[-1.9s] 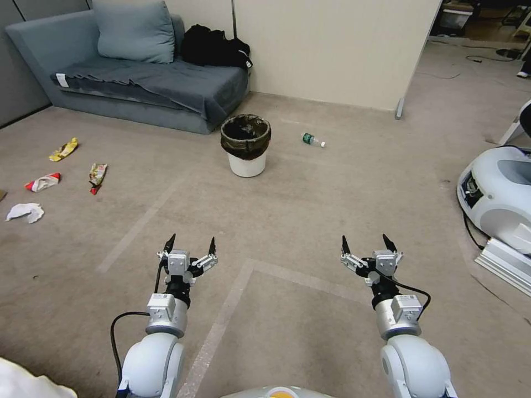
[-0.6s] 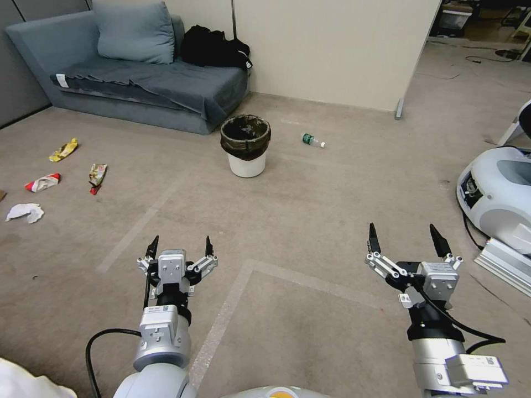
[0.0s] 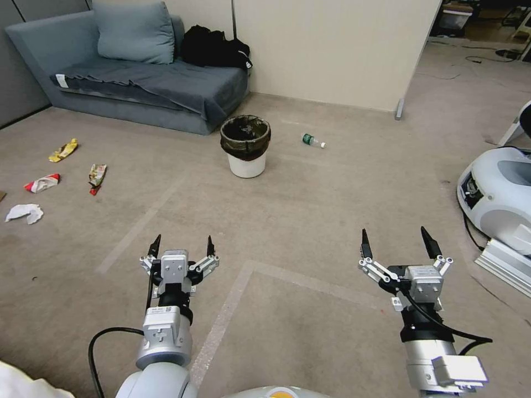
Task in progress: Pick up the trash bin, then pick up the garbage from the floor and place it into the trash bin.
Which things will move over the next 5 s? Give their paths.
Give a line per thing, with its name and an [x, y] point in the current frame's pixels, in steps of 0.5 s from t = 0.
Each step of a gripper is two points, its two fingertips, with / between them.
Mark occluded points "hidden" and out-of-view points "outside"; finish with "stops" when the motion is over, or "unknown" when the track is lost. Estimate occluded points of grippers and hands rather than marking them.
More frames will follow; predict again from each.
white trash bin with black liner: [246, 145] [243, 158] [237, 184] [232, 214] [231, 225] [231, 229] [231, 229] [231, 229] [231, 229] [232, 229] [235, 228]
plastic bottle with green label: [313, 140] [314, 151] [317, 171] [322, 194] [324, 202] stops
long multicolored snack bag: [97, 175] [83, 191] [57, 222] [29, 257] [18, 270] [14, 274] stops
robot's left gripper: [160, 237]/[208, 237] [160, 237]/[209, 237] [160, 237]/[208, 237] [158, 237]/[207, 236] [158, 237]/[206, 236] [163, 232]/[210, 229] [177, 215]/[214, 209] [176, 209]/[208, 201] [178, 225]/[208, 218] [191, 229]/[217, 222] [199, 229]/[211, 226]
robot's right gripper: [421, 229]/[365, 231] [420, 231]/[364, 233] [419, 231]/[363, 233] [419, 231]/[363, 233] [419, 228]/[362, 231] [415, 228]/[358, 232] [411, 229]/[356, 235] [402, 232]/[349, 239] [397, 232]/[344, 240] stops

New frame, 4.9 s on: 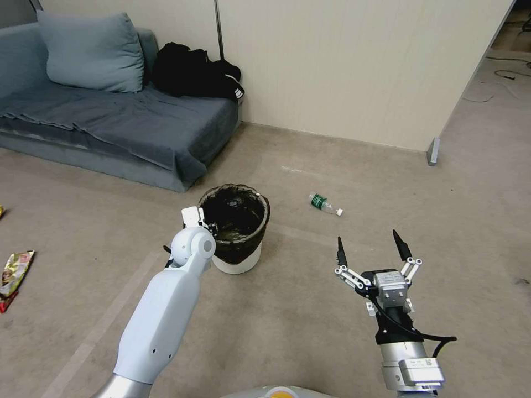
white trash bin with black liner: [234, 228] [241, 228] [234, 224] [230, 229] [235, 260] [234, 272] [233, 272] [233, 269] [232, 268] [227, 272] [228, 276]
plastic bottle with green label: [325, 205] [325, 205] [325, 205] [325, 205] [325, 205] [326, 210] [330, 225] [333, 236] stops
long multicolored snack bag: [14, 274] [14, 274] [14, 274] [14, 274] [14, 274] [9, 281] [2, 292] hidden hidden hidden hidden
robot's left gripper: [199, 230]/[212, 226] [205, 229]/[205, 229] [202, 226]/[202, 226] [183, 219]/[183, 219] [182, 258]/[183, 258] [181, 262]/[182, 262] [182, 262]/[182, 262] [184, 262]/[184, 262] [182, 257]/[183, 257] [178, 265]/[178, 265] [179, 269]/[179, 269]
robot's right gripper: [392, 233]/[340, 240] [391, 229]/[338, 237] [397, 225]/[341, 234] [393, 227]/[338, 236] [387, 228]/[334, 237] [389, 228]/[336, 236] [388, 228]/[334, 237] [381, 227]/[328, 238] [385, 204]/[337, 213] [364, 178]/[328, 189] [338, 173]/[312, 186]

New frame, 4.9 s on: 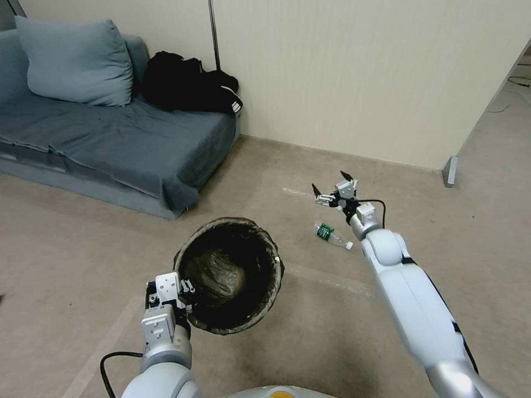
white trash bin with black liner: [228, 275] [227, 278] [228, 280] [228, 283] [228, 284] [228, 285] [227, 286] [229, 286] [231, 287] stops
plastic bottle with green label: [333, 236] [333, 236] [333, 236] [333, 236] [332, 236] [331, 236] [330, 236] [328, 234] [325, 230] [320, 208] [290, 208]
robot's left gripper: [179, 268]/[179, 268] [178, 271]/[178, 271] [177, 273]/[177, 273] [177, 275]/[177, 275] [178, 276]/[179, 276] [177, 277]/[178, 277] [178, 278]/[178, 278] [178, 278]/[178, 278] [181, 279]/[181, 279] [182, 278]/[182, 278] [188, 281]/[188, 281]
robot's right gripper: [341, 172]/[314, 184] [333, 186]/[311, 199] [339, 206]/[319, 220] [344, 220]/[325, 234] [345, 226]/[326, 239] [352, 235]/[331, 245] [349, 239]/[331, 246] [340, 244]/[334, 246] [339, 247]/[335, 249] [337, 238]/[333, 239] [311, 196]/[305, 199]

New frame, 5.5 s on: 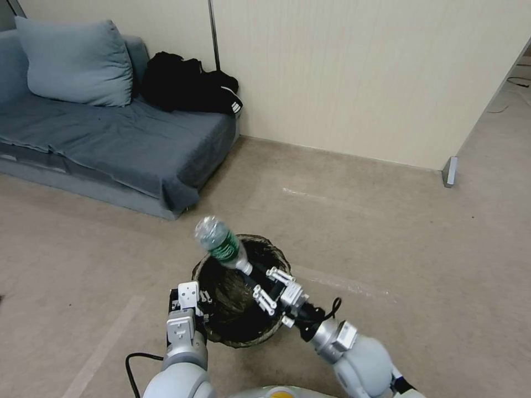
plastic bottle with green label: [222, 245] [225, 262] [230, 258] [230, 294] [228, 295] stops
long multicolored snack bag: hidden hidden hidden hidden hidden hidden hidden [51, 269] [119, 230] [182, 205] [237, 194]
robot's left gripper: [197, 280]/[197, 280] [198, 277]/[198, 277] [196, 276]/[196, 276] [194, 277]/[194, 277] [194, 276]/[194, 276] [188, 271]/[188, 271] [188, 274]/[189, 274] stops
robot's right gripper: [246, 261]/[240, 268] [244, 280]/[239, 286] [256, 274]/[243, 291] [269, 267]/[242, 300] [327, 198]/[278, 226] [377, 239]/[332, 247] [379, 235]/[334, 243] [376, 232]/[331, 241] [374, 230]/[329, 239] stops

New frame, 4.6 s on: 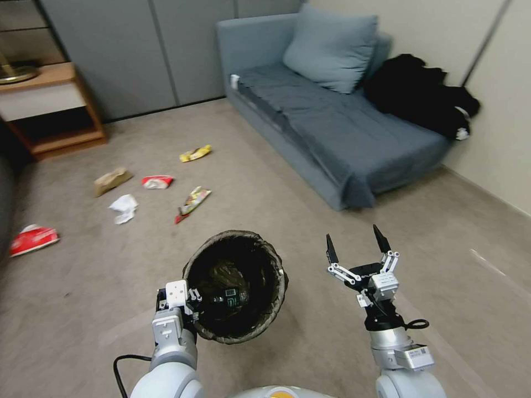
white trash bin with black liner: [235, 287] [234, 284] [235, 283] [234, 283] [233, 281] [232, 279] [231, 277] [229, 275] [223, 269] [217, 265] [218, 269]
plastic bottle with green label: [225, 297] [224, 294] [225, 292] [225, 292] [224, 290] [224, 288] [223, 286] [221, 284] [216, 279] stops
long multicolored snack bag: [194, 201] [247, 192] [275, 191] [279, 191] [279, 213] [280, 241] [282, 274] [284, 298] stops
robot's left gripper: [187, 279]/[188, 279] [186, 276]/[187, 276] [187, 275]/[187, 275] [187, 275]/[187, 275] [186, 276]/[187, 276] [184, 272]/[185, 272] [184, 270]/[185, 270] [183, 270]/[183, 270] [177, 265]/[177, 265] [169, 263]/[169, 263] [171, 266]/[171, 266]
robot's right gripper: [374, 227]/[329, 236] [373, 226]/[329, 236] [374, 228]/[330, 238] [374, 226]/[329, 236] [371, 228]/[327, 240] [367, 226]/[323, 239] [366, 227]/[322, 239] [366, 225]/[322, 239] [357, 217]/[316, 232] [327, 228]/[297, 247] [323, 258]/[296, 269]

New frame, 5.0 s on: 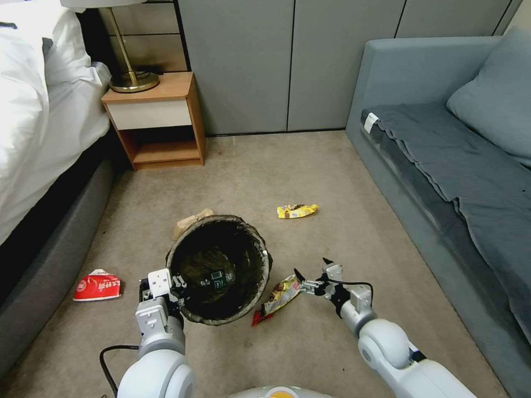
white trash bin with black liner: [218, 269] [219, 274] [220, 275] [220, 277] [219, 279] [220, 279] [221, 279] [222, 279] [224, 281] [228, 287] [228, 286]
plastic bottle with green label: [212, 280] [212, 284] [212, 285] [212, 286] [212, 287] [213, 287] [214, 288] [215, 288] [217, 290] [220, 296] hidden
long multicolored snack bag: [284, 295] [284, 295] [284, 295] [284, 295] [284, 293] [286, 292] [288, 291] [292, 271] [295, 214] [264, 190] [239, 231]
robot's left gripper: [171, 266]/[171, 266] [171, 269]/[171, 269] [172, 271]/[172, 271] [172, 273]/[172, 273] [172, 274]/[172, 274] [173, 276]/[173, 276] [174, 275]/[174, 275] [174, 274]/[174, 274] [177, 276]/[177, 276] [182, 281]/[182, 281] [184, 280]/[184, 280]
robot's right gripper: [323, 258]/[296, 269] [304, 268]/[279, 276] [300, 275]/[276, 284] [311, 284]/[289, 293] [308, 285]/[290, 292] [301, 280]/[293, 284] [296, 280]/[296, 280] [296, 271]/[296, 271] [310, 212]/[310, 212] [294, 150]/[294, 150] [246, 225]/[246, 225]

